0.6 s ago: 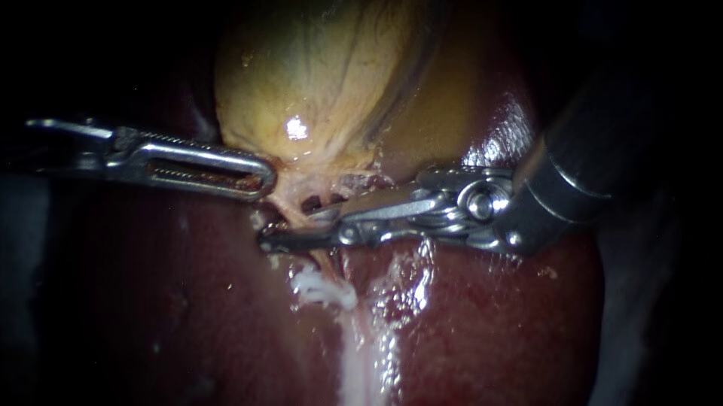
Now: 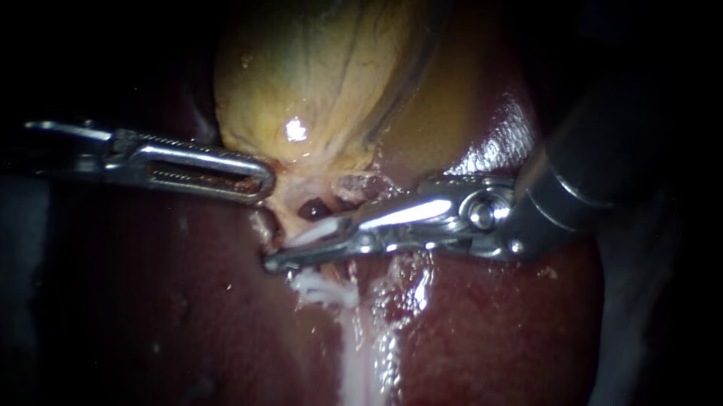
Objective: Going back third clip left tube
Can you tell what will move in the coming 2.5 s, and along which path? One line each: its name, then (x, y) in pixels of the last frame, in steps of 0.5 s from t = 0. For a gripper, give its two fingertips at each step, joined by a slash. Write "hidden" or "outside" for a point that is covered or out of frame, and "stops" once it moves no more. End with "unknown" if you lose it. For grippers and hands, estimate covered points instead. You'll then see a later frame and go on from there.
white surgical clip: (308, 235) (299, 236) (289, 237) (298, 240) (313, 243) (324, 246)
left gripper: (272, 184)/(275, 176) (271, 182)/(273, 174) (269, 180)/(271, 172) (285, 182)/(287, 174) (306, 186)/(308, 178) (322, 188)/(324, 180)
right gripper: (267, 263)/(282, 227) (298, 269)/(312, 225) (329, 275)/(342, 224) (370, 274)/(377, 216) (413, 272)/(413, 207) (447, 270)/(442, 200)

